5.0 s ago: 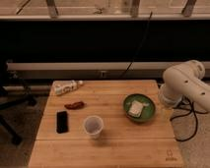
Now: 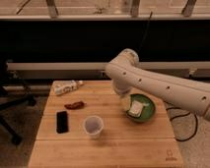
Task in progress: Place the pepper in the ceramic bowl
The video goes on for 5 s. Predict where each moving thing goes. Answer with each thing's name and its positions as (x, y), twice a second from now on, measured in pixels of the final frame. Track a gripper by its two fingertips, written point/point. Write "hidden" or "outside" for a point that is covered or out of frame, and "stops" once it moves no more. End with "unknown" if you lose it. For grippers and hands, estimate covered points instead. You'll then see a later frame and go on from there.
robot's right gripper: (126, 109)/(116, 89) (121, 109)/(110, 89) (118, 108)/(106, 90) (115, 107)/(103, 90) (113, 107)/(101, 90) (110, 107)/(98, 91) (107, 107)/(96, 91) (105, 108)/(94, 92) (102, 108)/(90, 94) (99, 108)/(86, 95) (96, 108)/(81, 96)

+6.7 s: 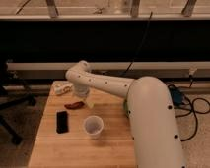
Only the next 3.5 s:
robot's right gripper: (90, 109)/(74, 99) (89, 109)/(73, 99) (89, 109)/(73, 100) (89, 109)/(73, 100) (88, 109)/(73, 100) (87, 112)/(72, 102) (84, 112)/(72, 104) (80, 109)/(76, 107)

